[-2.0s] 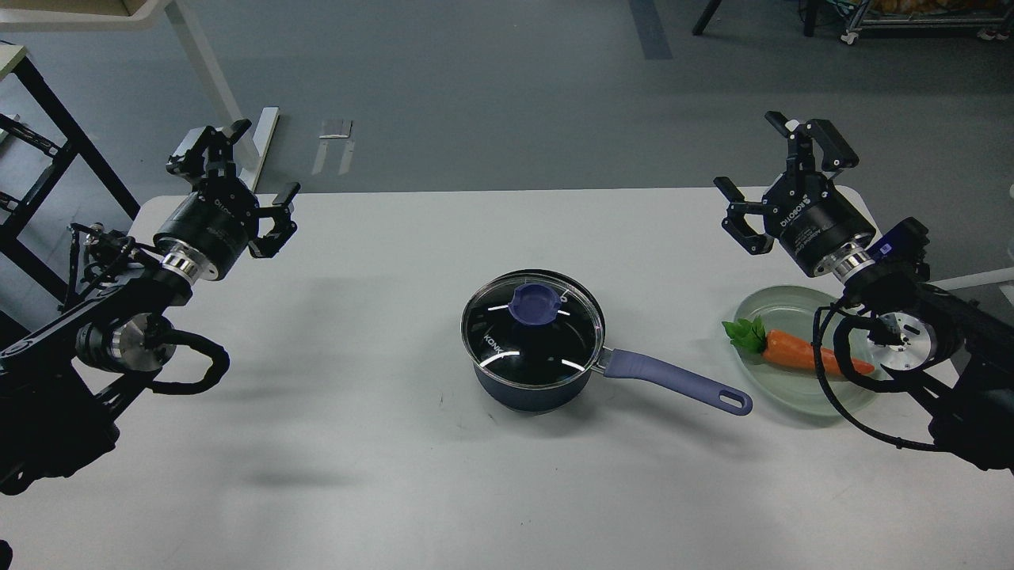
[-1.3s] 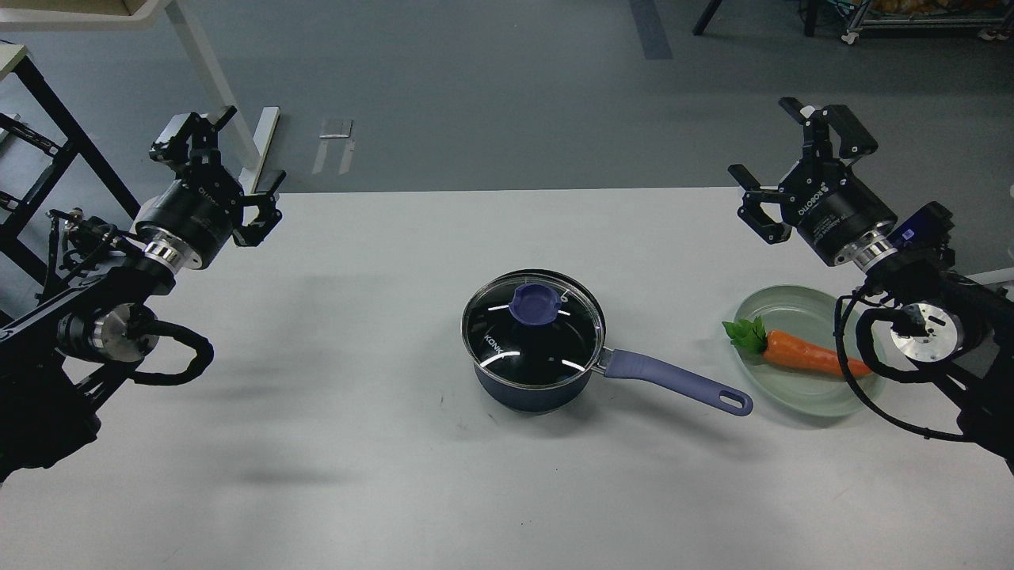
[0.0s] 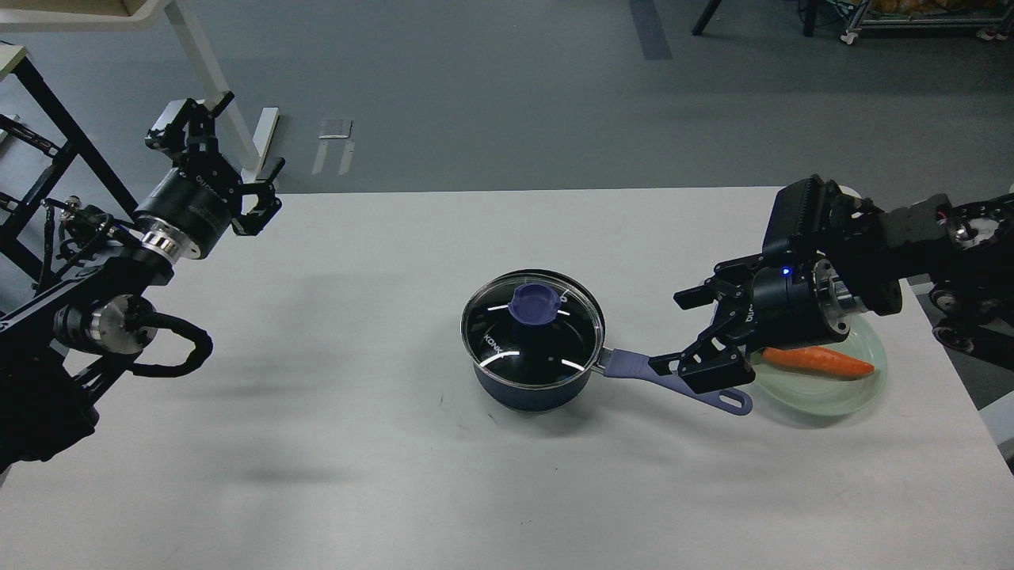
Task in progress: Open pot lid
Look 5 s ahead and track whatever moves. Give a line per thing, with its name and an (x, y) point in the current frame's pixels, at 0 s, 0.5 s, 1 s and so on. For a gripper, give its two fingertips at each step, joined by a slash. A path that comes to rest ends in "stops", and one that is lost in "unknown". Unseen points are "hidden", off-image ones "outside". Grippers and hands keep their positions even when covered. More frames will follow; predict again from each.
left gripper: (231, 93)/(282, 160) (231, 93)/(282, 160) (230, 93)/(280, 160) (231, 95)/(283, 161) (230, 95)/(281, 161) (296, 79)/(315, 140) (434, 137)/(457, 193) (532, 225)/(540, 300) (531, 250)/(537, 323) (535, 273)/(539, 343) (547, 283)/(546, 336)
right gripper: (675, 298)/(650, 364) (678, 329)/(654, 391) (677, 359)/(656, 416) (682, 366)/(663, 407) stops

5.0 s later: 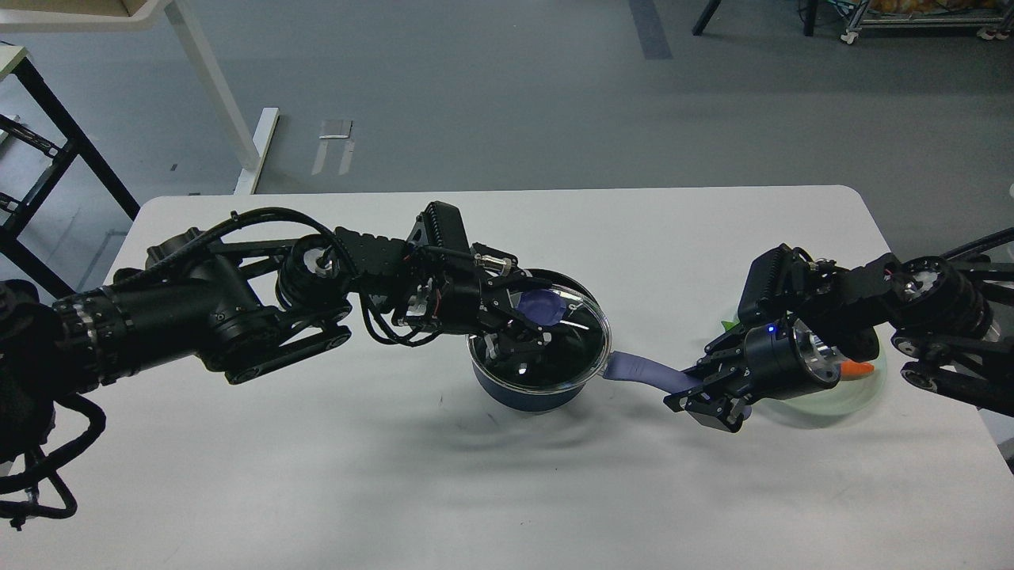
glass lid with blue knob: (540, 332) (547, 315) (462, 219) (280, 311) (256, 361) (265, 370) stops
left gripper: (548, 283)/(547, 336) (556, 260)/(555, 314) (466, 161)/(484, 214) (275, 256)/(299, 306) (253, 312)/(276, 355) (261, 317)/(287, 361) (253, 303)/(291, 356) (255, 127)/(236, 168) (212, 58)/(229, 123) (199, 41)/(234, 115) (205, 45)/(241, 119)
right gripper: (684, 372)/(665, 401) (684, 372)/(665, 401) (684, 371)/(665, 397) (684, 369)/(665, 396) (685, 369)/(666, 396) (686, 369)/(667, 396) (686, 369)/(667, 396) (687, 367)/(667, 394) (688, 365)/(668, 393) (689, 347)/(669, 397) (723, 164)/(698, 200)

